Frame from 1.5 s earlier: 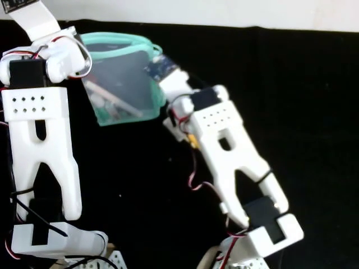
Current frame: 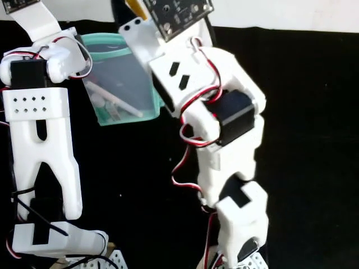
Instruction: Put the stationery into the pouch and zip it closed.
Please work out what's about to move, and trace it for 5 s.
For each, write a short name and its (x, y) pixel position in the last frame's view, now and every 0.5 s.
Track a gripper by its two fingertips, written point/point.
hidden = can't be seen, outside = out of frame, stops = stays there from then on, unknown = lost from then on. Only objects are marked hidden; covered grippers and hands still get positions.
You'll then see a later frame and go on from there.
orange pen: (140, 12) (119, 13) (98, 15) (97, 27) (108, 63) (110, 89) stops
right gripper: (118, 0)/(132, 0) (97, 0)/(110, 0) (75, 0)/(87, 0) (75, 12)/(89, 7) (88, 20)/(107, 12) (105, 18)/(130, 9) (140, 26)/(165, 17) (161, 45)/(184, 38) (168, 62)/(189, 55) (174, 79)/(194, 72) (189, 120)/(208, 112)

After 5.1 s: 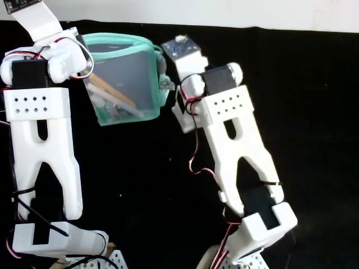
right gripper: (191, 126)/(210, 118) (189, 130)/(207, 123) (185, 129)/(202, 122) (173, 103)/(190, 100) (160, 93)/(178, 90) (160, 87)/(178, 84) (161, 81)/(180, 77) (161, 86)/(179, 83) (159, 90)/(177, 86) (159, 81)/(177, 77) (163, 72)/(178, 67)

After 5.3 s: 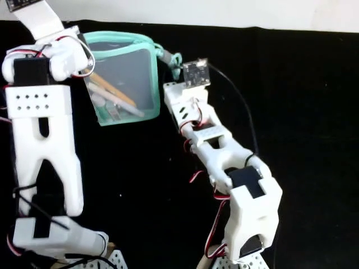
right gripper: (167, 70)/(181, 67) (167, 69)/(181, 66) (164, 69)/(179, 65) (162, 69)/(177, 65) (165, 72)/(179, 67) (173, 80)/(188, 75) (182, 88)/(196, 82) (175, 84)/(189, 78) (163, 77)/(177, 70) (163, 82)/(176, 76) (167, 90)/(177, 85)

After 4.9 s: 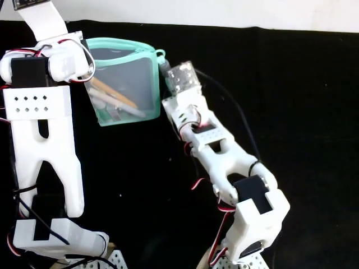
mint-trimmed mesh pouch: (122, 80) (122, 80) (122, 80) (122, 80) (122, 80) (122, 80) (122, 80) (122, 80) (126, 80) (134, 75) (146, 72)
orange pen: (112, 92) (112, 92) (112, 92) (112, 92) (112, 92) (112, 92) (112, 92) (112, 92) (115, 91) (124, 85) (137, 79)
left gripper: (87, 63)/(84, 59) (87, 63)/(84, 59) (87, 63)/(84, 59) (87, 63)/(84, 59) (87, 63)/(84, 59) (87, 63)/(84, 59) (87, 63)/(84, 59) (87, 63)/(84, 59) (93, 61)/(90, 57) (108, 53)/(104, 49) (126, 47)/(121, 43)
right gripper: (165, 89)/(177, 83) (171, 94)/(178, 90) (175, 96)/(181, 93) (180, 96)/(185, 94) (186, 96)/(191, 93) (193, 94)/(198, 91) (196, 82)/(201, 80) (188, 66)/(193, 63) (178, 42)/(185, 38) (177, 21)/(185, 17) (181, 11)/(189, 6)

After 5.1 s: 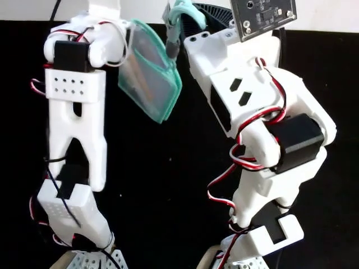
mint-trimmed mesh pouch: (149, 72) (151, 79) (152, 84) (148, 83) (148, 83) (149, 81) (139, 80) (126, 82) (127, 87) (128, 96) (132, 107)
orange pen: (140, 77) (146, 87) (150, 94) (150, 95) (150, 96) (150, 94) (141, 89) (134, 89) (135, 95) (136, 105) (142, 116)
left gripper: (130, 45)/(125, 42) (138, 44)/(122, 40) (143, 51)/(117, 46) (145, 85)/(116, 76) (185, 85)/(146, 70) (180, 77)/(142, 65) (160, 74)/(129, 65) (126, 76)/(113, 71) (120, 83)/(114, 79) (120, 93)/(116, 90) (119, 104)/(114, 101)
right gripper: (182, 10)/(190, 4) (178, 7)/(186, 2) (174, 5)/(182, 0) (167, 4)/(175, 0) (161, 7)/(169, 1) (161, 7)/(169, 1) (168, 3)/(176, 0) (178, 0)/(186, 0) (199, 0)/(207, 0) (211, 0)/(218, 0) (242, 0)/(249, 0)

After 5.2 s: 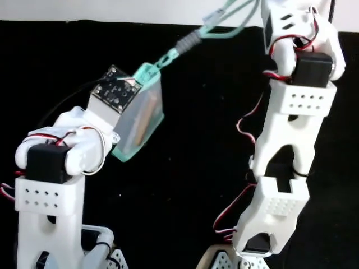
mint-trimmed mesh pouch: (135, 112) (135, 113) (123, 106) (110, 96) (83, 87) (96, 98) (118, 116) (136, 130) stops
orange pen: (146, 120) (145, 122) (136, 117) (126, 110) (95, 101) (102, 105) (118, 113) (131, 120) (131, 124) stops
left gripper: (118, 108)/(113, 105) (117, 107)/(112, 104) (105, 101)/(100, 98) (94, 92)/(88, 90) (75, 80)/(70, 78) (104, 102)/(96, 96) (145, 132)/(133, 123) (180, 153)/(163, 141) (187, 133)/(166, 124) (148, 110)/(125, 100) (119, 108)/(94, 98)
right gripper: (261, 0)/(268, 0) (268, 0)/(274, 0) (251, 36)/(257, 36) (229, 60)/(235, 60) (201, 58)/(213, 56) (209, 67)/(225, 65) (226, 78)/(245, 78) (240, 88)/(262, 89) (243, 90)/(265, 92) (231, 75)/(252, 72) (228, 72)/(241, 69)

